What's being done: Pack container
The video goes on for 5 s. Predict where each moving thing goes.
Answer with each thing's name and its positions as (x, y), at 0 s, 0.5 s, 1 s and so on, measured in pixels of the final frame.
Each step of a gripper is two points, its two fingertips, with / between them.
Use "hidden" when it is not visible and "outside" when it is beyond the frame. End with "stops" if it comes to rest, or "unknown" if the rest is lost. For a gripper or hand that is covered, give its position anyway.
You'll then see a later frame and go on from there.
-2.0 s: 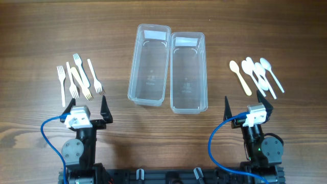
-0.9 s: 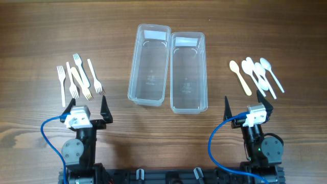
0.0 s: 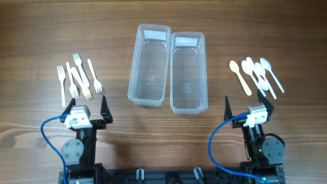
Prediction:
yellow plastic spoon: (241, 78) (241, 78) (241, 78) (241, 78) (241, 78) (241, 78) (241, 78) (240, 78) (237, 72) (232, 52) (199, 54)
robot's right gripper: (228, 96)/(257, 90) (242, 65)/(276, 58) (221, 69)/(244, 60) (236, 70)/(247, 67) (232, 79)/(243, 76) (232, 78)/(242, 75) (234, 76)/(245, 72) (235, 77)/(242, 75) (234, 72)/(235, 72) (230, 46)/(231, 45) (193, 48)/(195, 48)

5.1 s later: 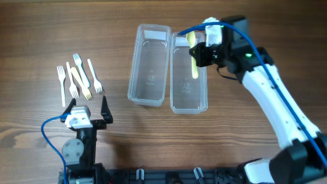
yellow plastic spoon: (193, 54) (188, 65) (183, 76) stops
white plastic spoon: hidden hidden (253, 78) (253, 78) (253, 78) (253, 78) (253, 78) (253, 78) (252, 78) (248, 77) (228, 60)
robot's right gripper: (190, 51)/(192, 51) (181, 58)/(196, 57) (205, 52)/(227, 48) (254, 58)/(270, 57) (249, 72)/(259, 71) (251, 76)/(257, 76) (252, 79)/(257, 78) (251, 79)/(256, 78) (251, 80)/(254, 80) (250, 79)/(250, 79) (226, 60)/(227, 60)

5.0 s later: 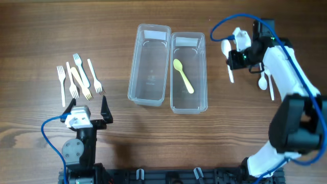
white plastic spoon: (228, 60) (204, 49) (187, 56) (191, 64) (194, 72) (196, 77) stops
white thick-handled plastic spoon: (261, 73) hidden hidden hidden hidden (260, 73) (258, 72) (256, 71) (246, 64) (223, 48) (196, 52)
robot's right gripper: (226, 60)/(227, 60) (201, 51)/(202, 51) (185, 54)/(191, 53) (198, 50)/(209, 49) (255, 59)/(268, 61) (257, 69)/(268, 71) (252, 74)/(263, 75) (256, 75)/(257, 75) (249, 66)/(250, 66) (225, 46)/(226, 46) (195, 56)/(196, 56)

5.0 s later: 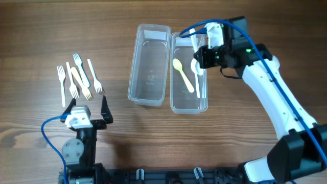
white thick-handled plastic spoon: (196, 52) (195, 57) (191, 67) stops
white plastic spoon: hidden hidden (269, 80) (269, 80) (269, 80) (269, 80) (269, 80) (265, 79) (263, 68) (254, 55) (206, 59)
robot's right gripper: (195, 55)/(197, 55) (187, 57)/(202, 54) (230, 58)/(247, 59) (265, 62)/(280, 64) (263, 73)/(276, 74) (261, 79)/(274, 79) (265, 78)/(277, 80) (265, 77)/(266, 77) (258, 74)/(258, 74) (254, 51)/(254, 51) (201, 55)/(202, 55)

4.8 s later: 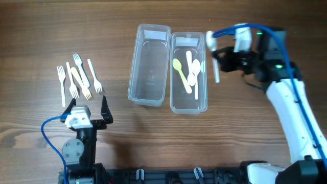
white plastic spoon: (214, 56) (190, 65) (188, 78) stops
translucent white plastic spoon: hidden (277, 74) hidden (277, 74) (277, 74) (277, 74) (277, 74) (273, 74) (261, 72) (238, 64) (209, 54)
robot's right gripper: (213, 53)/(214, 53) (187, 60)/(190, 59) (200, 50)/(222, 49) (281, 55)/(301, 62) (276, 67)/(297, 71) (267, 72)/(286, 75) (265, 74)/(283, 76) (272, 74)/(272, 75) (260, 75)/(260, 75) (253, 60)/(253, 60) (213, 51)/(213, 51)

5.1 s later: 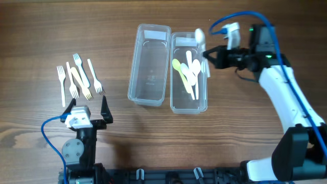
translucent white plastic spoon: (203, 52) (184, 76) (176, 87) stops
robot's left gripper: (76, 99)/(104, 97) (76, 99)/(104, 97) (76, 99)/(104, 97) (76, 99)/(104, 97) (76, 99)/(104, 97) (77, 97)/(105, 96) (84, 93)/(110, 92) (74, 62)/(100, 56) (85, 71)/(103, 65) (90, 77)/(105, 72) (90, 74)/(104, 69)
robot's right gripper: (203, 54)/(203, 54) (182, 60)/(192, 58) (195, 55)/(217, 53) (224, 56)/(249, 54) stops

